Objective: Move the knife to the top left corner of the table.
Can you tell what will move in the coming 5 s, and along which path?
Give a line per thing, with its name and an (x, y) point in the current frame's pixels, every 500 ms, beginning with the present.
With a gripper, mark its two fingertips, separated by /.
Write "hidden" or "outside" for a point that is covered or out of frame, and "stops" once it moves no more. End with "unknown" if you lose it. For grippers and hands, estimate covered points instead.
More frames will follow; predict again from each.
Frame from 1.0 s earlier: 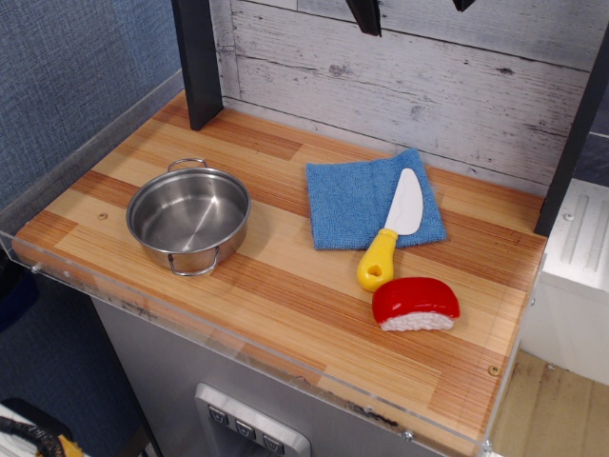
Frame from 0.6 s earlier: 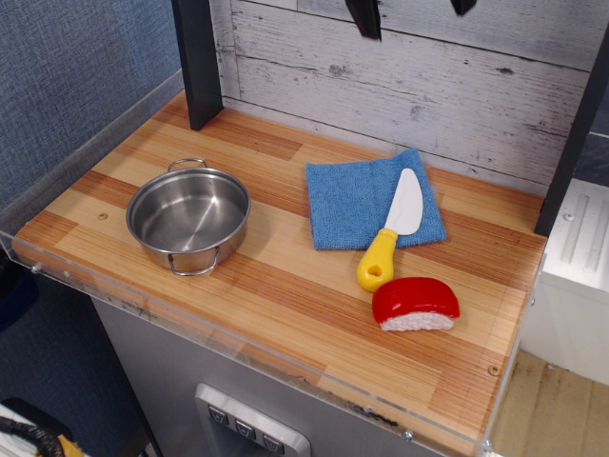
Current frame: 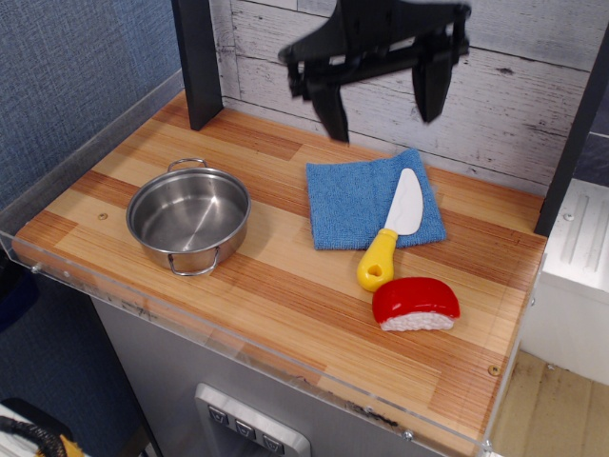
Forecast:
toy knife with yellow handle: (392, 230) (392, 230) (392, 230) (392, 230) (393, 230) (391, 230) (396, 207) (384, 157) (332, 82) (295, 66) (269, 92)
red and white toy sushi: (415, 304) (415, 304) (415, 304) (415, 304) (415, 304) (415, 304) (418, 313) (420, 318) stops
black robot gripper: (342, 142)/(429, 121) (336, 211)/(419, 195) (324, 259)/(402, 249) (341, 283)/(414, 276) (356, 280)/(421, 274) (365, 274)/(414, 270) (373, 255)/(422, 250) (364, 211)/(416, 202) (324, 137)/(372, 117) (295, 120)/(336, 99) (276, 139)/(310, 118)

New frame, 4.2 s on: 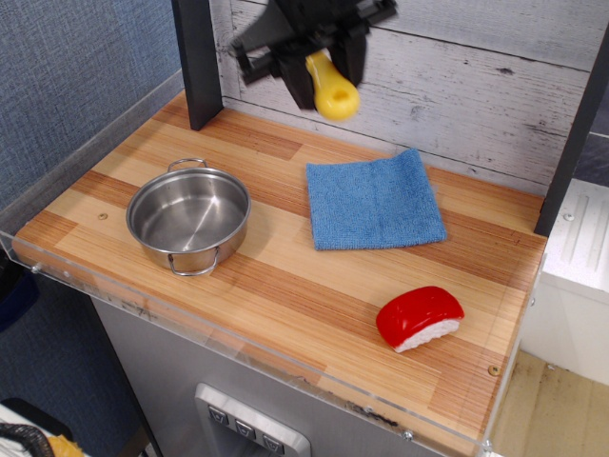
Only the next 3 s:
toy knife with yellow handle: (311, 50) (285, 77) (259, 103) (233, 129) (233, 145) (237, 149) (237, 149)
black robot gripper: (306, 109)/(352, 88) (288, 128)/(326, 107) (269, 147)/(299, 126) (250, 167)/(273, 145) (254, 176)/(273, 154) (259, 176)/(280, 149) (256, 184)/(285, 146)

